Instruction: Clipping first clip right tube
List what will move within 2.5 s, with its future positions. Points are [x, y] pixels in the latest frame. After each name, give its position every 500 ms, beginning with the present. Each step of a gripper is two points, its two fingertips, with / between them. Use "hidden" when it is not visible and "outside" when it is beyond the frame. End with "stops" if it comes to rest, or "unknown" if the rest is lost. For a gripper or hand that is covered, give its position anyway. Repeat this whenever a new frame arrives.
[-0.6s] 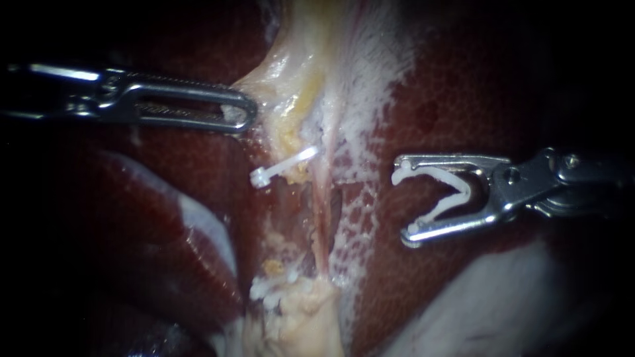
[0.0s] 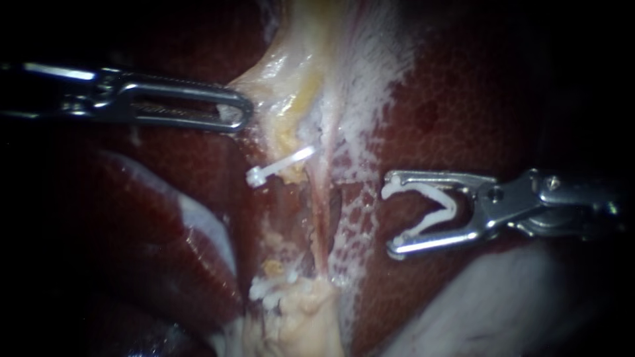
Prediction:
open white surgical clip: [421, 212] [384, 223] [348, 234] [323, 238] [317, 242] [313, 263]
gallbladder with tubes: [298, 97] [286, 92] [275, 87] [268, 84] stops
closed white surgical clip: [280, 166] [263, 158] [245, 150] [235, 146] stops
left gripper: [248, 106]/[251, 116] [231, 96]/[232, 107] [214, 86]/[214, 98] [204, 79]/[202, 92] stops
right gripper: [385, 178]/[389, 252] [350, 193]/[357, 262] [315, 208]/[325, 272] [289, 216]/[303, 276] [281, 220]/[297, 280] [278, 242]/[294, 301]

